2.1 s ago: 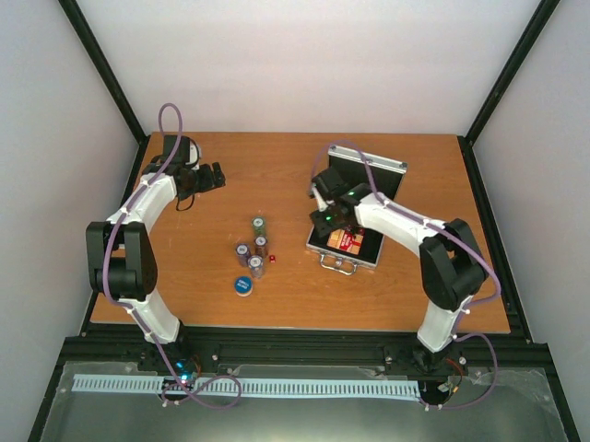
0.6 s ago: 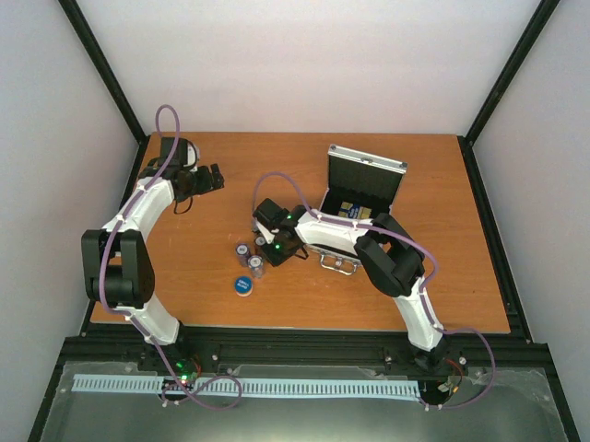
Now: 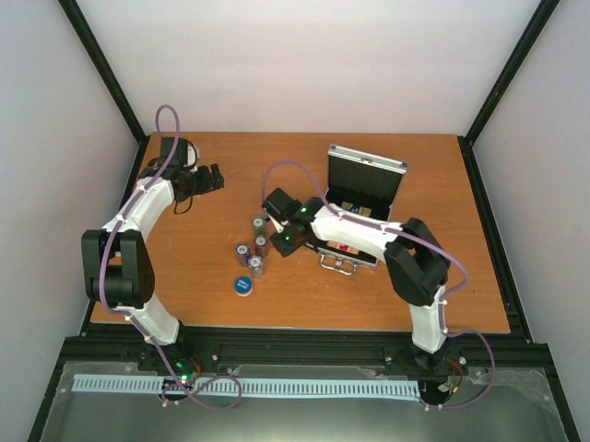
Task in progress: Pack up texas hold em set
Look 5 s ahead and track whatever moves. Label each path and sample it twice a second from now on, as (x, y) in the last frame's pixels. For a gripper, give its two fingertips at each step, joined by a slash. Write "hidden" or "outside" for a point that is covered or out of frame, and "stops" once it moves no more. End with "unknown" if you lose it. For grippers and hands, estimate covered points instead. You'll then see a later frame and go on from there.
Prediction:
robot's left gripper: (194, 189)/(223, 179) (194, 190)/(223, 180) (193, 190)/(222, 181) (192, 189)/(222, 180) (192, 189)/(221, 180) (189, 188)/(219, 179) (188, 196)/(218, 187) (188, 197)/(218, 188) (188, 197)/(218, 189) (190, 200)/(220, 192) (193, 200)/(222, 192)
robot's right gripper: (284, 245)/(288, 242) (335, 233)/(340, 231) (351, 230)/(356, 229) (352, 228)/(361, 225) (344, 227)/(360, 221) (298, 243)/(327, 228) (257, 245)/(283, 227) (256, 254)/(274, 240) (261, 251)/(271, 244) (289, 231)/(298, 222) (326, 209)/(336, 201)

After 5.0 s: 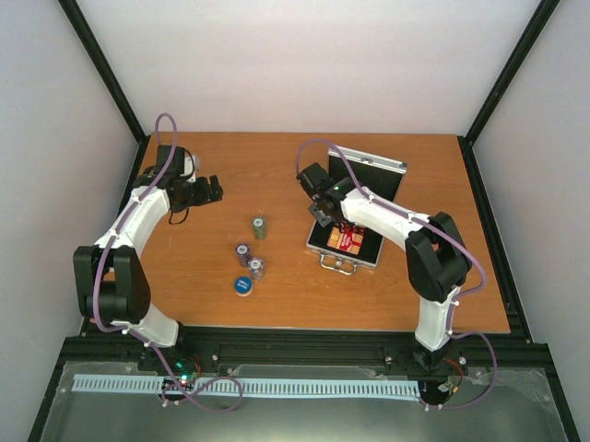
robot's right gripper: (326, 210)/(336, 202) (331, 206)/(341, 198) (323, 205)/(341, 191) (315, 205)/(335, 191) (256, 225)/(273, 208) (253, 236)/(268, 220) (256, 231)/(263, 224) (289, 220)/(298, 211) (314, 231)/(322, 222) (315, 230)/(322, 221) (310, 238)/(328, 218)

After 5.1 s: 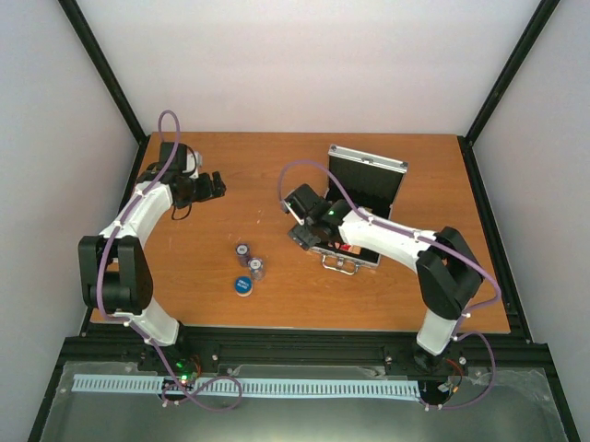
robot's right gripper: (300, 234)/(320, 211) (300, 234)/(322, 213) (316, 234)/(339, 215) (276, 241)/(299, 217) (249, 276)/(265, 253) (251, 279)/(261, 263) (261, 269)/(268, 259) (315, 225)/(325, 217) (360, 209)/(371, 203) (372, 218)/(382, 212) (369, 219)/(387, 211)

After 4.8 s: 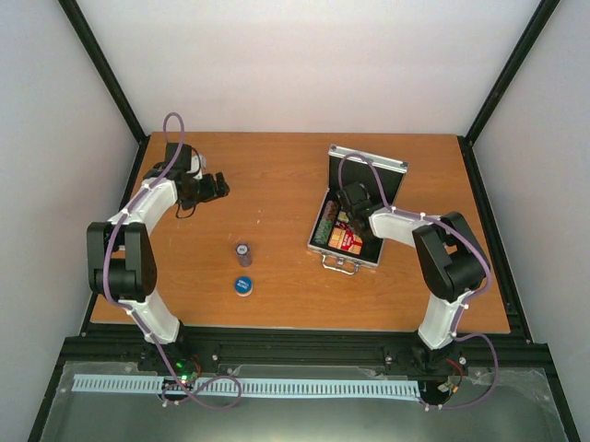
robot's left gripper: (201, 199)/(229, 189) (201, 195)/(228, 185) (201, 192)/(228, 182) (196, 191)/(225, 181) (193, 187)/(222, 177) (193, 188)/(222, 178) (193, 190)/(222, 180) (195, 192)/(223, 182) (196, 196)/(225, 185) stops
robot's right gripper: (370, 219)/(383, 212) (365, 219)/(386, 211) (355, 224)/(377, 215) (261, 246)/(279, 228) (235, 259)/(249, 242) (239, 258)/(246, 249) (277, 248)/(285, 238) (339, 238)/(350, 230) (363, 244)/(374, 236) stops

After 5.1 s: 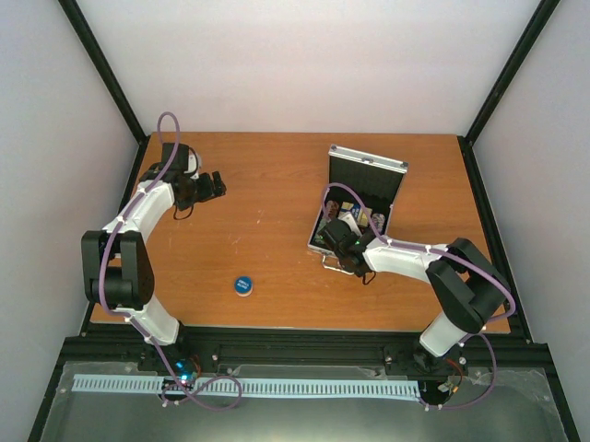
robot's left gripper: (197, 199)/(225, 188) (196, 197)/(225, 186) (196, 197)/(224, 186) (196, 197)/(224, 186) (196, 197)/(224, 186) (195, 195)/(224, 185) (187, 196)/(216, 184) (167, 176)/(198, 161) (158, 171)/(190, 154) (161, 171)/(193, 155) (165, 172)/(196, 155)
robot's right gripper: (361, 244)/(374, 237) (356, 247)/(375, 237) (352, 252)/(373, 244) (353, 247)/(374, 241) (362, 246)/(382, 241) (353, 246)/(376, 240) (284, 257)/(313, 238) (238, 288)/(259, 263) (236, 302)/(254, 277) (238, 298)/(253, 277) (241, 295)/(252, 279)

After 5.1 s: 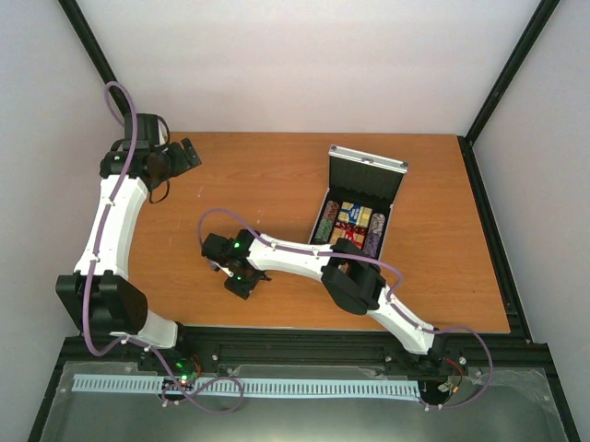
robot's right gripper: (241, 294)/(251, 280) (244, 289)/(253, 276) (257, 261)/(268, 250) (307, 235)/(320, 226) (339, 226)/(353, 219) (344, 222)/(358, 216) (336, 223)/(360, 213) (279, 247)/(303, 230) (243, 273)/(264, 254) (245, 281)/(264, 261) (244, 288)/(259, 269)

